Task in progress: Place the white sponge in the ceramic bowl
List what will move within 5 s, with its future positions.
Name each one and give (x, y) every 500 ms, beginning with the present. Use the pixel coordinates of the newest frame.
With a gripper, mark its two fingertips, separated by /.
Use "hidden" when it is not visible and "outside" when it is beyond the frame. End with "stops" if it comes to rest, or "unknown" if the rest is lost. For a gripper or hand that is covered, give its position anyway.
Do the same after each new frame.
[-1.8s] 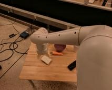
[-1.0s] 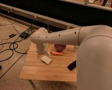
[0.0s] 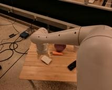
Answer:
robot's right gripper: (39, 59)/(50, 58) (39, 59)/(50, 58) (39, 59)/(50, 58) (40, 60)/(51, 58) (44, 62)/(52, 55) (43, 64)/(49, 57) (43, 64)/(48, 56) (43, 64)/(49, 57) (43, 64)/(48, 57) (44, 63)/(49, 57) (45, 60)/(47, 59)

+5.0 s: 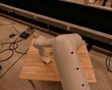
white sponge: (46, 59) (47, 55) (49, 51) (52, 47) (55, 44) (58, 45) (60, 45) (60, 44) (60, 45) (60, 46) (60, 47)
robot's right gripper: (45, 60)/(47, 59) (45, 56)/(46, 55) (48, 51)/(49, 50) (51, 46)/(52, 46) (54, 45)/(55, 45) (58, 45)/(58, 45) (60, 45)/(61, 45) (60, 44)/(61, 44) (57, 45)/(63, 44) (56, 45)/(64, 45) (56, 46)/(64, 45)

